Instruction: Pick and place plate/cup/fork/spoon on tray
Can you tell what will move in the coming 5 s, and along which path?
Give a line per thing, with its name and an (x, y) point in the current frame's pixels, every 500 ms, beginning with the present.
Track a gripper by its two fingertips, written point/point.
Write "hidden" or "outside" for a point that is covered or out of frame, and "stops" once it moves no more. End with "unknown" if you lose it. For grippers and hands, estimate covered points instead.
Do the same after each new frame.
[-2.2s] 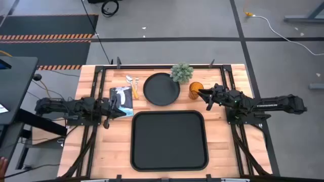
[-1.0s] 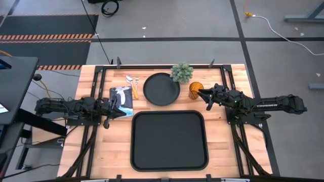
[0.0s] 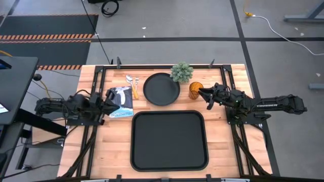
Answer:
robot's left gripper: (119, 107)/(119, 107) (119, 106)/(118, 107) (122, 95)/(122, 97) (122, 92)/(122, 96) (126, 94)/(127, 97) (133, 90)/(134, 94) (142, 90)/(143, 96) (148, 91)/(150, 96) (157, 90)/(158, 96) (170, 93)/(170, 99) (182, 90)/(182, 96)
robot's right gripper: (198, 91)/(199, 89) (198, 91)/(199, 89) (200, 85)/(201, 82) (201, 81)/(202, 79) (200, 81)/(201, 79) (199, 80)/(200, 77) (198, 82)/(199, 79) (194, 86)/(194, 83) (194, 87)/(194, 84) (193, 88)/(194, 85) (197, 84)/(199, 82)

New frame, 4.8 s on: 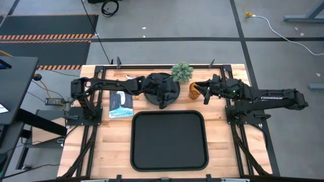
amber plastic cup: (196, 90) (196, 90) (196, 90) (196, 90) (196, 90) (196, 90) (195, 90) (195, 90) (193, 88) (192, 83) (190, 90)
robot's left gripper: (177, 92)/(177, 98) (186, 87)/(186, 95) (191, 86)/(190, 93) (195, 86)/(194, 92) (194, 88)/(193, 94) (193, 89)/(192, 94) (192, 90)/(190, 95) (192, 90)/(190, 93) (191, 92)/(191, 92) (191, 89)/(191, 90) (188, 93)/(187, 94)
robot's right gripper: (194, 86)/(196, 83) (200, 83)/(202, 81) (202, 85)/(203, 82) (210, 85)/(211, 81) (209, 87)/(209, 84) (209, 87)/(209, 83) (209, 87)/(210, 83) (209, 87)/(210, 83) (209, 87)/(210, 83) (210, 86)/(211, 82) (214, 86)/(214, 82)

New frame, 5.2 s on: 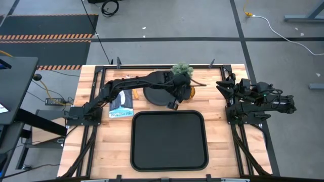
amber plastic cup: (188, 93) (186, 105) (186, 113) (184, 116) (180, 119) (180, 120) (186, 121) (193, 122) (193, 123) (192, 122) (192, 120)
robot's left gripper: (186, 98)/(185, 99) (183, 110)/(183, 110) (182, 117)/(182, 118) (180, 121)/(180, 121) (175, 123)/(175, 124) (175, 123)/(175, 123) (181, 125)/(181, 126) (190, 126)/(190, 127) stops

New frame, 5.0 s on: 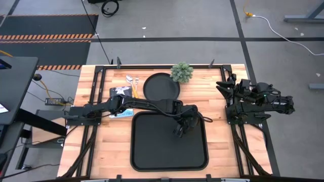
robot's left gripper: (190, 126)/(190, 127) (192, 125)/(190, 129) (194, 123)/(190, 129) (187, 117)/(185, 123) (171, 117)/(169, 122) (164, 119)/(162, 124) (156, 116)/(156, 121) (150, 108)/(150, 113) (146, 102)/(146, 106) (142, 96)/(143, 99) (140, 91)/(141, 93)
robot's right gripper: (216, 86)/(216, 83) (216, 86)/(216, 83) (216, 87)/(216, 83) (216, 86)/(216, 82) (216, 85)/(216, 82) (216, 85)/(216, 82) (216, 85)/(216, 82) (212, 87)/(212, 84) (198, 90)/(199, 87) (188, 94)/(190, 91) (182, 93)/(183, 90)

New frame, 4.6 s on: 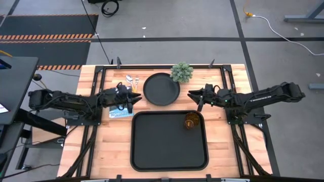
robot's left gripper: (141, 94)/(142, 97) (140, 91)/(142, 93) (140, 91)/(142, 94) (142, 93)/(144, 96) (148, 95)/(149, 100) (148, 98)/(149, 102) (148, 96)/(149, 99) (144, 89)/(146, 91) (145, 91)/(147, 94) (148, 97)/(148, 102) (148, 97)/(146, 102)
robot's right gripper: (187, 94)/(189, 91) (181, 92)/(182, 90) (181, 89)/(183, 87) (180, 88)/(182, 86) (180, 89)/(181, 87) (180, 90)/(181, 87) (179, 90)/(181, 88) (178, 91)/(180, 88) (177, 96)/(179, 93) stops

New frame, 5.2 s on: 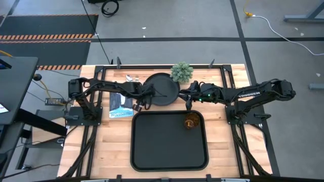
round black plate: (161, 89) (161, 89) (158, 86) (157, 93) (158, 108) (159, 122) (160, 132) (162, 139) stops
robot's left gripper: (148, 97)/(146, 101) (148, 97)/(146, 99) (147, 99)/(147, 99) (145, 102)/(145, 102) (143, 119)/(143, 119) (142, 130)/(142, 130) (142, 137)/(142, 137) (144, 141)/(143, 141) (145, 143)/(143, 144) (147, 143)/(142, 145) (146, 134)/(141, 136)
robot's right gripper: (177, 95)/(179, 92) (177, 96)/(178, 93) (177, 96)/(178, 93) (180, 94)/(182, 90) (183, 91)/(185, 87) stops

